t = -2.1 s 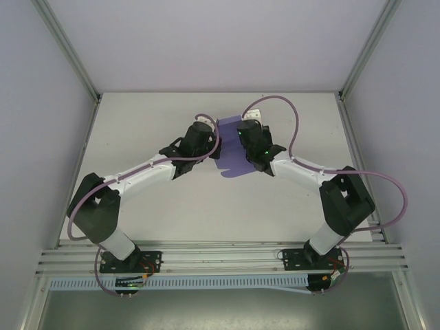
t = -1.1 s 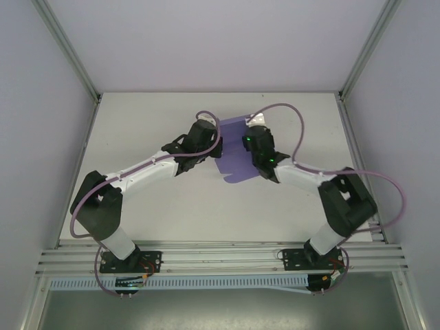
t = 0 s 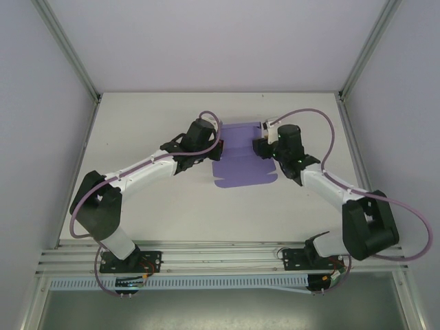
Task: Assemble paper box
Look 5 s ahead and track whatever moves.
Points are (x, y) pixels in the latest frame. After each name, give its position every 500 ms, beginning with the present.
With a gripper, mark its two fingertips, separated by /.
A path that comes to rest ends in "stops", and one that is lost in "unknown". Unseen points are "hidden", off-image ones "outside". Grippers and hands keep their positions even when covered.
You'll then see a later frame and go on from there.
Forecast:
purple paper box: (243, 155) (245, 153) (243, 153) (238, 150) (235, 152) (236, 155) (238, 158) (237, 156) (235, 154) (234, 153) (232, 153)
robot's left gripper: (221, 141)/(221, 142) (221, 141)/(221, 141) (220, 136)/(226, 137) (221, 134)/(222, 135) (217, 135)/(218, 135) (206, 132)/(228, 135) (201, 142)/(222, 146) (206, 143)/(220, 144) (216, 137)/(221, 137) (220, 134)/(221, 134) (219, 131)/(220, 132)
robot's right gripper: (255, 138)/(264, 135) (260, 134)/(261, 134) (262, 138)/(263, 138) (261, 139)/(261, 139) (256, 141)/(257, 141) stops

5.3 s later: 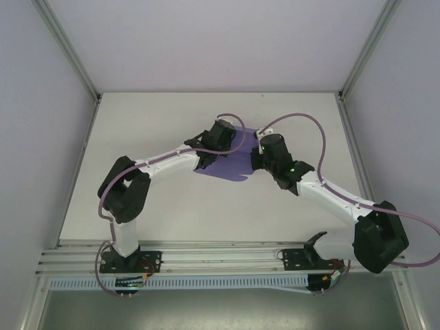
robot's left gripper: (218, 134)/(219, 134) (217, 133)/(218, 133) (217, 134)/(218, 134) (208, 135)/(220, 136) (209, 132)/(218, 133) (208, 138)/(216, 138) (212, 138)/(215, 138) (211, 138)/(212, 138) (213, 137)/(214, 137) (211, 136)/(212, 136) (208, 134)/(209, 134)
robot's right gripper: (256, 146)/(256, 146) (255, 145)/(256, 144) (254, 144)/(255, 143) (254, 142)/(255, 142) (253, 142)/(254, 142) (253, 143)/(254, 143) (253, 140)/(253, 140) (253, 134)/(254, 134) (254, 127)/(255, 127) (250, 134)/(270, 129) (249, 136)/(274, 126)

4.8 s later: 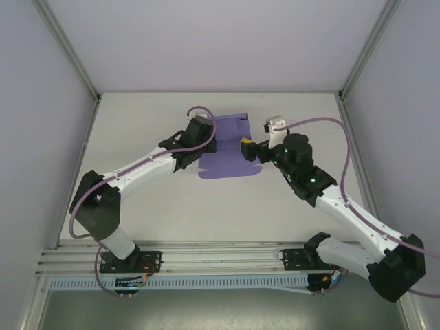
purple paper box: (228, 146) (229, 147) (231, 147) (235, 144) (236, 142) (236, 140) (235, 143) (235, 147) (231, 161) (219, 188) (228, 173)
robot's left gripper: (208, 135)/(209, 134) (209, 135)/(210, 135) (210, 136)/(211, 136) (213, 135)/(213, 135) (214, 136)/(215, 136) (216, 134)/(217, 134) (217, 135)/(218, 135) (211, 135)/(212, 135) (221, 146)/(221, 146) (219, 165)/(220, 166) (219, 154)/(224, 167)
robot's right gripper: (245, 137)/(269, 126) (246, 134)/(264, 127) (245, 130)/(253, 127) (254, 125)/(255, 125) (255, 124)/(256, 124) (258, 124)/(259, 124) (257, 125)/(267, 124) (246, 131)/(271, 119) (271, 136)/(298, 134) (284, 151)/(311, 151) (287, 156)/(314, 157)

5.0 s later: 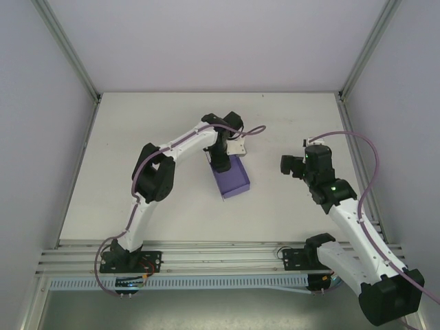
purple paper box: (228, 173) (227, 172) (227, 172) (219, 170) (220, 157) (223, 151) (222, 152) (221, 153) (221, 151) (219, 144) (221, 138)
robot's left gripper: (220, 154)/(224, 166) (213, 103)/(231, 121) (157, 146)/(182, 147) (151, 154)/(176, 152) (145, 147)/(170, 142) (164, 145)/(186, 148) (178, 135)/(198, 144) (190, 126)/(203, 140) (200, 135)/(201, 137) (199, 129)/(199, 129) (205, 123)/(205, 123)
robot's right gripper: (287, 156)/(314, 157) (259, 155)/(280, 144) (226, 153)/(224, 136) (220, 159)/(220, 157) (244, 156)/(244, 156) (235, 166)/(238, 166) (234, 145)/(258, 137) (238, 138)/(248, 123) (243, 140)/(244, 138) (239, 131)/(239, 131) (237, 127)/(237, 127)

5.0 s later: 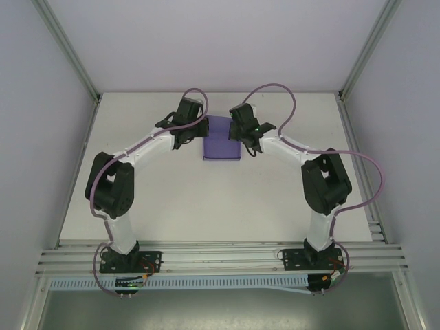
purple paper box: (221, 138) (219, 147) (215, 155) (212, 158) (214, 160) (216, 162) (218, 164) (218, 166) stops
robot's left gripper: (205, 123)/(205, 123) (207, 136)/(207, 136) (201, 150)/(211, 150) (179, 155)/(201, 149) (179, 145)/(199, 137) (193, 158)/(204, 153) (199, 158)/(204, 155) (199, 158)/(203, 155) (199, 158)/(203, 156) (198, 157)/(201, 156) (198, 159)/(199, 158)
robot's right gripper: (237, 127)/(238, 127) (238, 140)/(238, 140) (236, 149)/(236, 149) (234, 153)/(234, 153) (232, 156)/(232, 156) (232, 166)/(238, 162) (239, 181)/(260, 171) (245, 161)/(267, 158) (230, 157)/(238, 156) (230, 156)/(233, 155) (225, 155)/(242, 155)

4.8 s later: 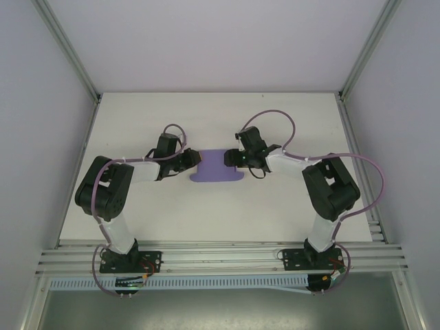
purple paper box: (217, 166) (214, 169) (213, 170) (216, 164) (235, 139) (239, 144) (239, 147) (240, 147) (237, 155) (228, 179) (228, 179)
robot's left gripper: (199, 158)/(201, 157) (196, 162)/(197, 161) (196, 163)/(196, 162) (185, 151)/(199, 147) (212, 129)/(225, 152) (226, 131)/(231, 159) (225, 135)/(226, 156) (225, 140)/(225, 151) (222, 145)/(223, 155) (216, 173)/(216, 183) (217, 175)/(217, 184)
robot's right gripper: (226, 157)/(237, 156) (226, 156)/(242, 159) (221, 159)/(229, 164) (225, 155)/(229, 158) (249, 128)/(253, 134) (251, 137)/(253, 144) (249, 141)/(252, 149) (249, 143)/(252, 151) (271, 126)/(284, 143) (263, 150)/(278, 142) (245, 169)/(253, 162)

